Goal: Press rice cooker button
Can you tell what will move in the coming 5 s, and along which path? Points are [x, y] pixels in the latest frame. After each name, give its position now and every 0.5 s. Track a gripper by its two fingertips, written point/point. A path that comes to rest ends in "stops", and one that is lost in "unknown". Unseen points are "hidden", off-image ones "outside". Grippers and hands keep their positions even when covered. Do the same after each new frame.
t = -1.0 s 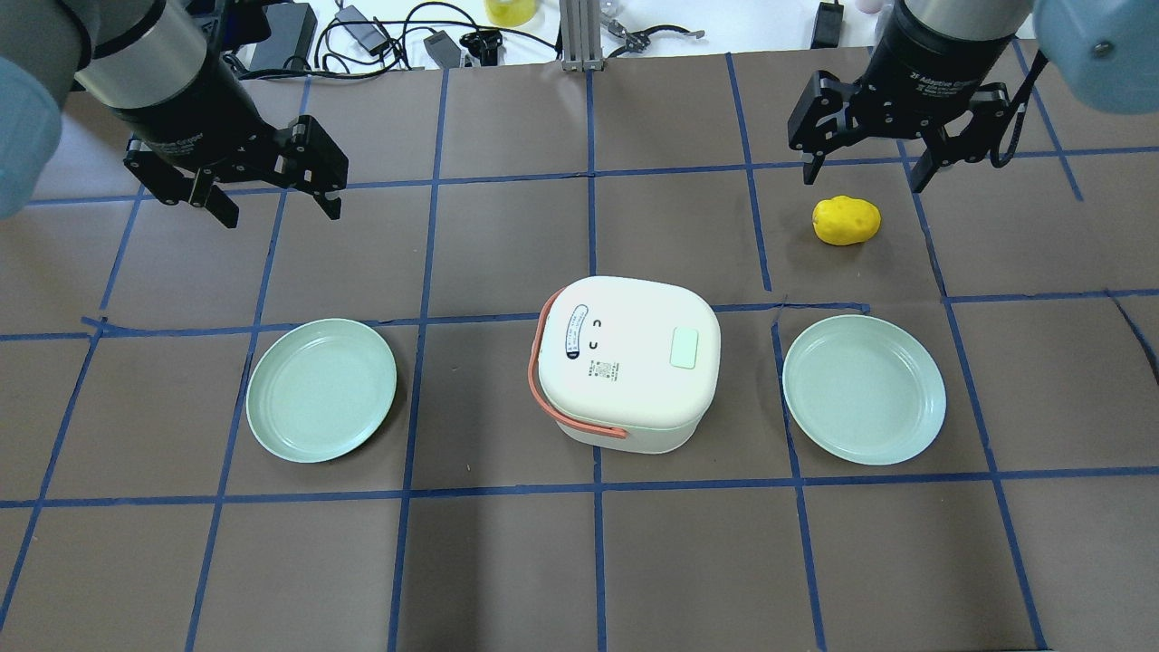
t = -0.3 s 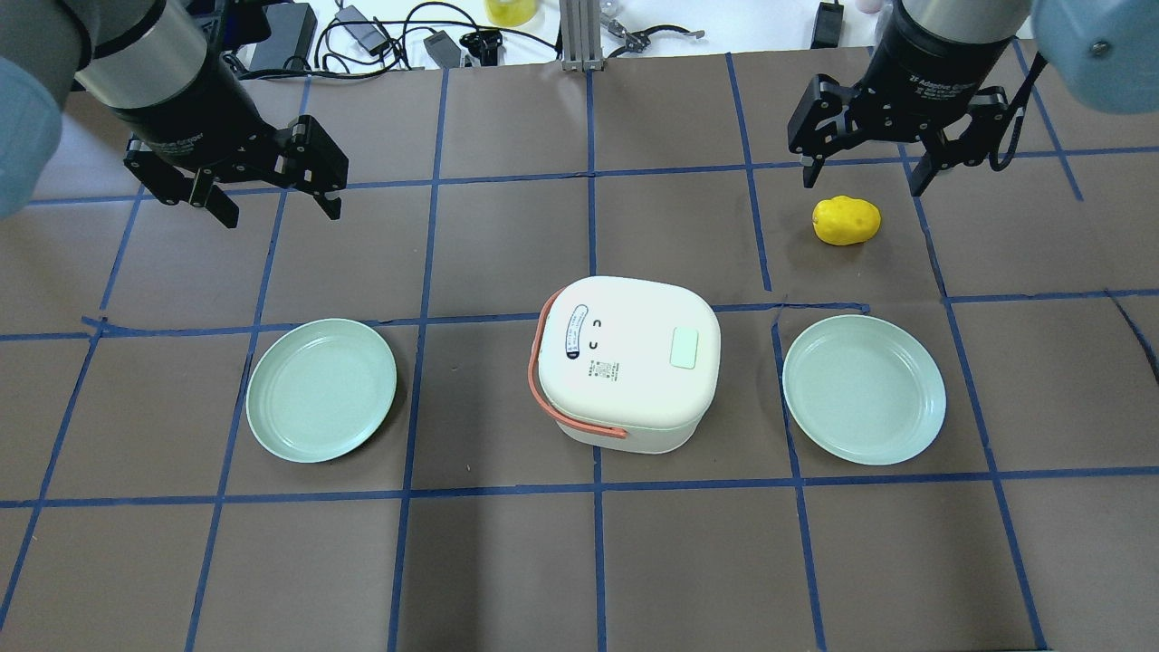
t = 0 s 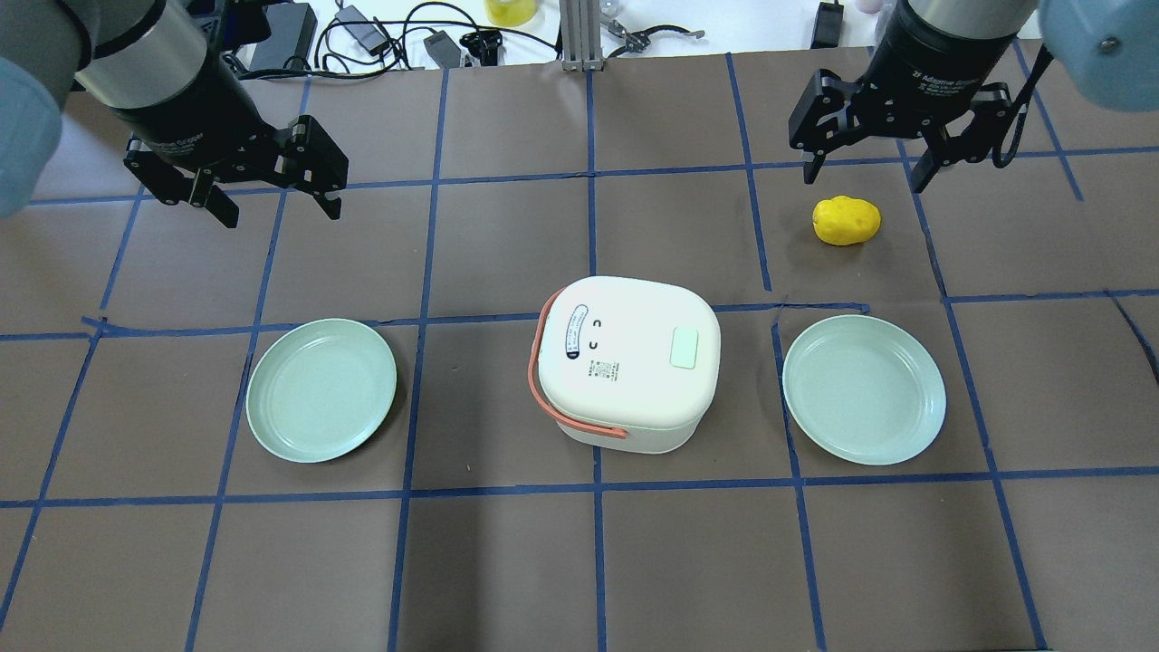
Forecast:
robot's right gripper: [813, 175]/[912, 184] [814, 176]/[914, 184] [806, 181]/[905, 191] [761, 214]/[827, 226] [725, 280]/[726, 280] [694, 311]/[694, 311] [686, 339]/[686, 339] [686, 351]/[686, 351] stops

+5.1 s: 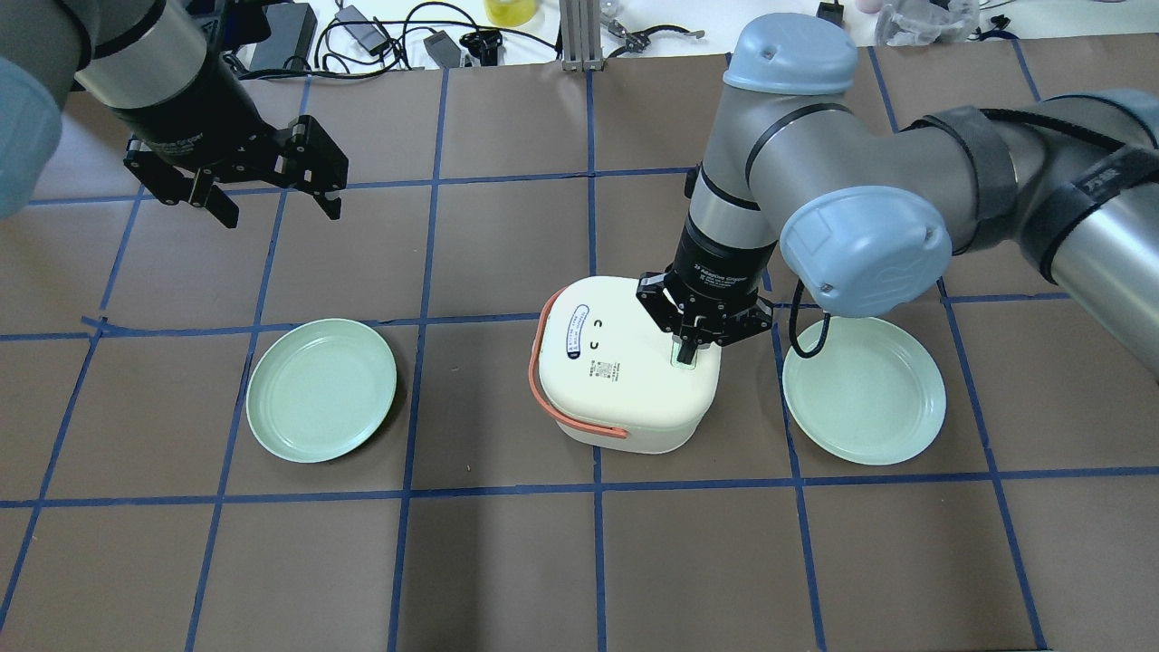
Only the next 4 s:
robot's right gripper: [687, 356]/[687, 356] [688, 362]/[688, 362] [679, 316]/[691, 320] [709, 215]/[761, 231] [751, 176]/[844, 191] [796, 180]/[892, 183] [837, 171]/[933, 169] [855, 175]/[955, 175] [847, 184]/[947, 184]

